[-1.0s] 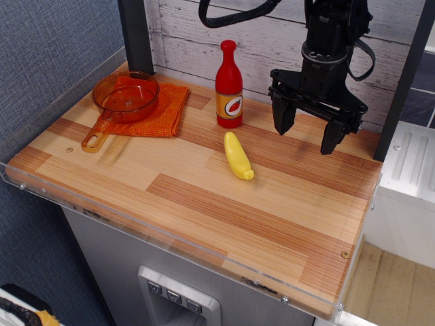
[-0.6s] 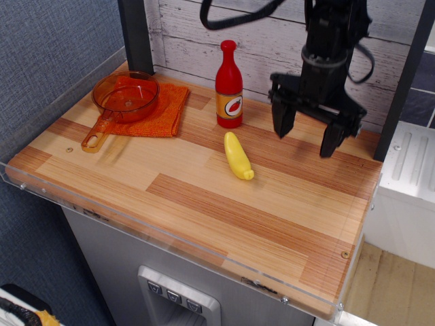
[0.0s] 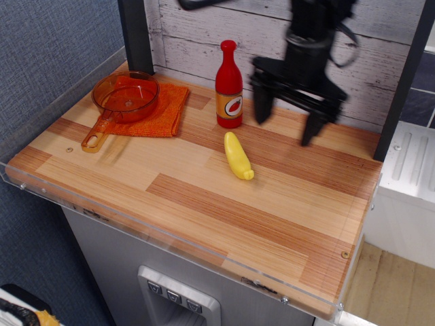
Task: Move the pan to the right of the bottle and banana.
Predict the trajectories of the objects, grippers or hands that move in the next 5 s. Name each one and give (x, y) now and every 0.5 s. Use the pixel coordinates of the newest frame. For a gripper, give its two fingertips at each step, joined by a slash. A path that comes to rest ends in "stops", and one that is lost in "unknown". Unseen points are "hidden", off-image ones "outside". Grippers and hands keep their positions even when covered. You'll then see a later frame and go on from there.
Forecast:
transparent orange pan: (122, 105) (122, 105) (122, 105) (122, 105) (122, 105) (116, 102) (113, 90) (120, 76) (123, 92) (184, 117) (268, 140)
orange folded cloth: (143, 107) (143, 107) (143, 107) (143, 107) (143, 107) (139, 107) (135, 108) stops
black robot gripper: (261, 124)/(305, 145) (183, 119)/(230, 139) (109, 122)/(156, 132) (79, 126)/(124, 135) (74, 140)/(116, 148) (79, 139)/(103, 145) (77, 129)/(101, 135) (82, 120)/(108, 126) (82, 139)/(113, 146) (137, 167)/(166, 176) (210, 188)/(239, 200)

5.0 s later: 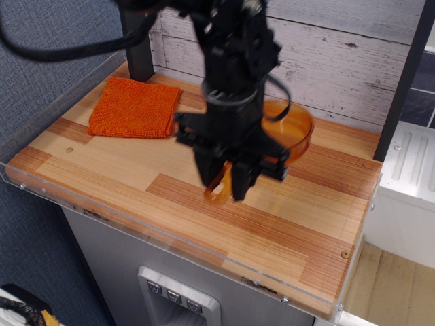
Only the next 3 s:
transparent orange pan: (268, 140) (295, 121) (303, 127) (304, 136) (307, 146) (306, 151) (306, 151)
black robot gripper: (210, 188)/(239, 200) (246, 168)/(274, 178) (267, 175)/(296, 181) (276, 182)/(307, 186) (282, 183)/(320, 187) (278, 184)/(329, 193) (277, 167)/(332, 179)

